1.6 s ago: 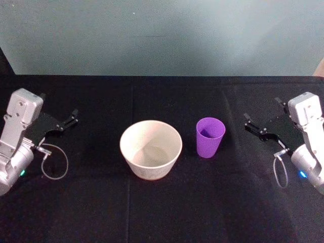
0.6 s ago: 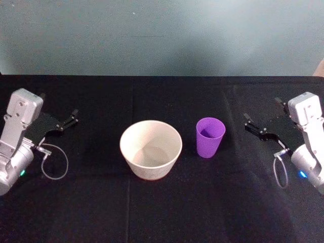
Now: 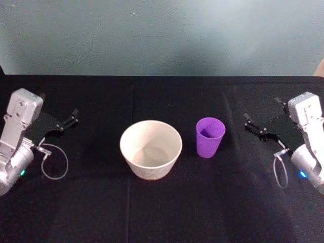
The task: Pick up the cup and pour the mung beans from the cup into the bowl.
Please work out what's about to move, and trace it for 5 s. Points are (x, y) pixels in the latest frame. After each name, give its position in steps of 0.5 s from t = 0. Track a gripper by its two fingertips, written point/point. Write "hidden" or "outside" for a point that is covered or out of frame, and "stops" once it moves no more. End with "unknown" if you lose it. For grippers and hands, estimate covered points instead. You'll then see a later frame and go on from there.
purple plastic cup: (209, 138) (209, 138) (209, 138) (209, 138) (209, 138) (209, 138) (209, 138) (205, 136) (201, 135) stops
robot's right gripper: (246, 118)/(275, 102) (246, 118)/(275, 102) (246, 118)/(275, 102) (246, 118)/(275, 102) (246, 118)/(275, 102) (247, 120)/(276, 104) (231, 145)/(258, 128) (206, 145)/(232, 130) (194, 143)/(219, 128) (187, 140)/(211, 126) (184, 139)/(207, 124)

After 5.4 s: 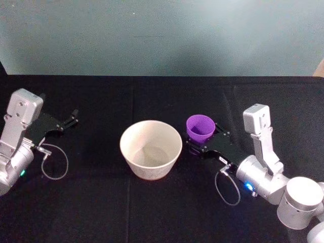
purple plastic cup: (199, 135) (205, 124) (208, 118) (210, 113) (212, 109) stops
robot's right gripper: (184, 137)/(202, 125) (190, 126)/(208, 114) (195, 113)/(214, 101) stops

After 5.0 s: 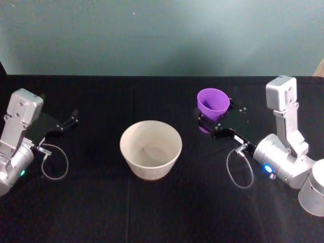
purple plastic cup: (212, 109) (212, 109) (200, 110) (189, 112) (180, 112) (175, 111) (172, 113) (170, 114) (167, 116) (166, 120) (167, 123)
green mung beans: hidden hidden hidden hidden hidden hidden hidden hidden (161, 124) (160, 129) (158, 134)
robot's right gripper: (196, 112)/(214, 100) (196, 112)/(214, 100) (188, 117)/(205, 101) (180, 122)/(193, 101) (173, 122)/(184, 99) (167, 125)/(173, 101) (165, 125)/(167, 101) (163, 125)/(163, 101) (162, 126)/(159, 102) (162, 130)/(157, 107) (164, 133)/(158, 110)

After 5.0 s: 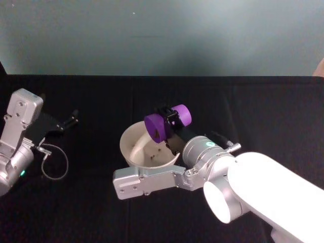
purple plastic cup: (167, 123) (166, 123) (166, 123) (166, 121) (166, 120) (166, 120) (164, 120) (180, 113) (199, 104) (219, 95) (218, 103)
green mung beans: (158, 134) (155, 137) (151, 146) (151, 151) (150, 153) stops
robot's right gripper: (164, 133)/(158, 110) (164, 132)/(157, 111) (164, 132)/(156, 111) (165, 129)/(157, 108) (165, 129)/(156, 109) (166, 128)/(154, 109) (166, 128)/(152, 111) (166, 126)/(151, 110) (179, 115)/(174, 93) (209, 105)/(224, 83) (209, 103)/(230, 87)

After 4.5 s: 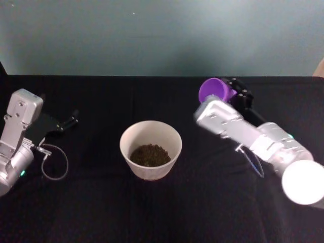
purple plastic cup: (219, 95) (218, 103) (217, 112) (216, 119) (216, 123) (217, 123) (216, 127) (213, 130) (211, 132) stops
robot's right gripper: (209, 105)/(224, 83) (209, 103)/(230, 87) (202, 111)/(222, 98) (203, 122)/(220, 114) (201, 124)/(218, 116) (201, 124)/(218, 115) (202, 129)/(218, 118) (196, 133)/(212, 122) (193, 133)/(214, 118) (205, 112)/(229, 96) (241, 100)/(271, 91)

